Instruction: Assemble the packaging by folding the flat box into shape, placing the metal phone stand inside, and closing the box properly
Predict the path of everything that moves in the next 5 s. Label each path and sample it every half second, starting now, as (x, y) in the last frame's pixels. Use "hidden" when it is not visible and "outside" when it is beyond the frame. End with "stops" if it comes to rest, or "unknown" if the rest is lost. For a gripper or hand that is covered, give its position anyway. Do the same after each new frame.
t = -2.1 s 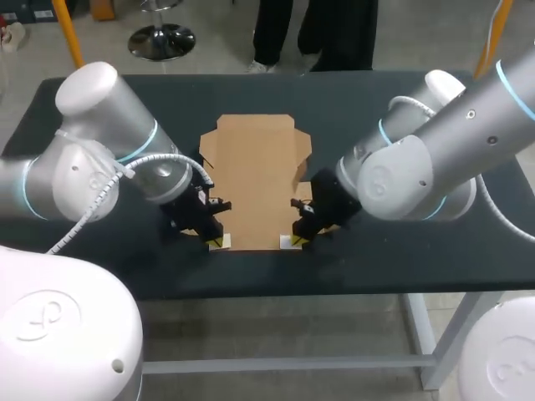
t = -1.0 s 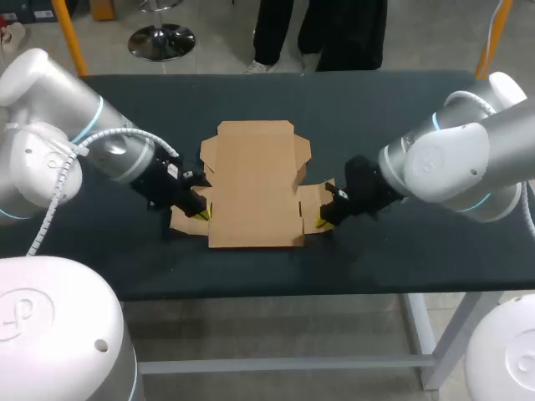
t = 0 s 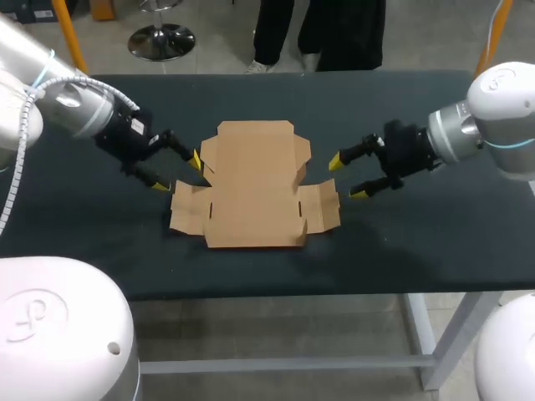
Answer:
robot's left gripper: (179, 174) (179, 168) (173, 146) (170, 129) (167, 124) (165, 124) (161, 124) (158, 126) (157, 129) stops
robot's right gripper: (346, 181) (348, 176) (349, 152) (336, 144) (325, 147) (317, 148) (309, 150) (303, 150) (301, 149) (297, 146) (300, 137)

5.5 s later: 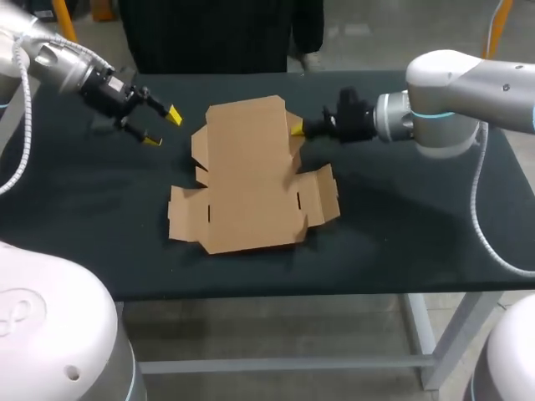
brown cardboard box: (252, 180) (253, 171) (249, 162) (246, 156) (241, 149) (237, 145) (236, 142) (236, 138) (239, 125) (244, 109) (247, 105)
robot's left gripper: (164, 129) (163, 129) (185, 118) (198, 112) (205, 107) (212, 106) (214, 105) (214, 104) (214, 91) (221, 74) (222, 72)
robot's right gripper: (298, 132) (304, 124) (303, 117) (300, 113) (297, 109) (295, 107) (294, 105) (294, 104) (310, 100) (332, 109) (340, 115)

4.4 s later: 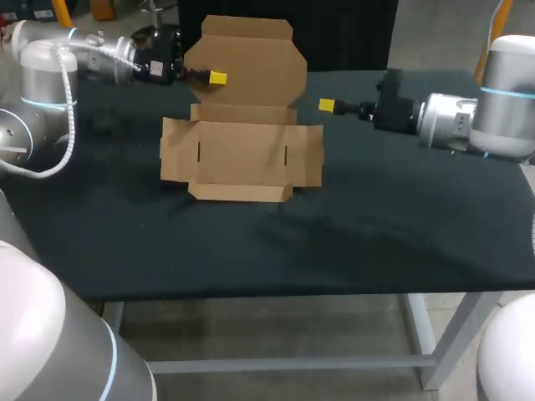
brown cardboard box: (243, 110) (246, 106) (247, 105) (250, 103) (256, 100) (262, 98) (264, 100) (265, 105) (266, 111) stops
robot's left gripper: (220, 77) (222, 72) (222, 72) (223, 69) (227, 64) (237, 65) (237, 67) (241, 74) (239, 81) (236, 81) (235, 82)
robot's right gripper: (327, 106) (340, 115) (340, 115) (342, 123) (339, 149) (340, 166) (335, 167) (330, 183) (327, 191) (322, 191) (318, 190)

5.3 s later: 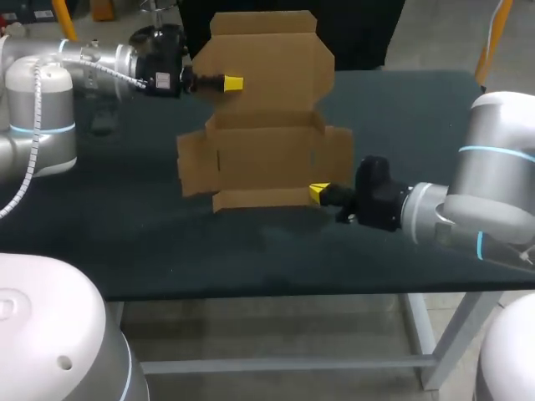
robot's right gripper: (318, 190) (316, 192) (304, 198) (298, 205) (283, 206) (272, 206) (267, 205) (266, 204) (262, 203) stops

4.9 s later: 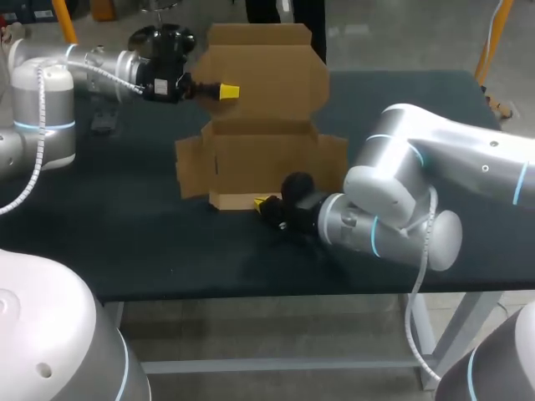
brown cardboard box: (261, 118) (261, 121) (261, 123) (263, 129) (264, 137) (265, 141) (265, 144) stops
robot's left gripper: (232, 90) (232, 95) (232, 101) (233, 111) (234, 124) (235, 130) (235, 135) (236, 140) stops

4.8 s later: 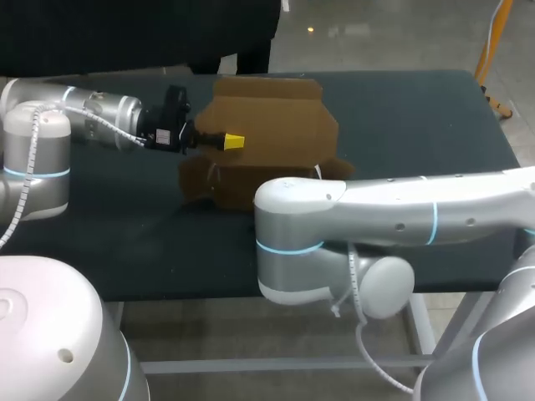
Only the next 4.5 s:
robot's right gripper: (261, 201) (267, 207) (291, 214) (320, 218) (343, 218) (362, 215) (372, 208) (364, 195) (353, 185) (343, 184)

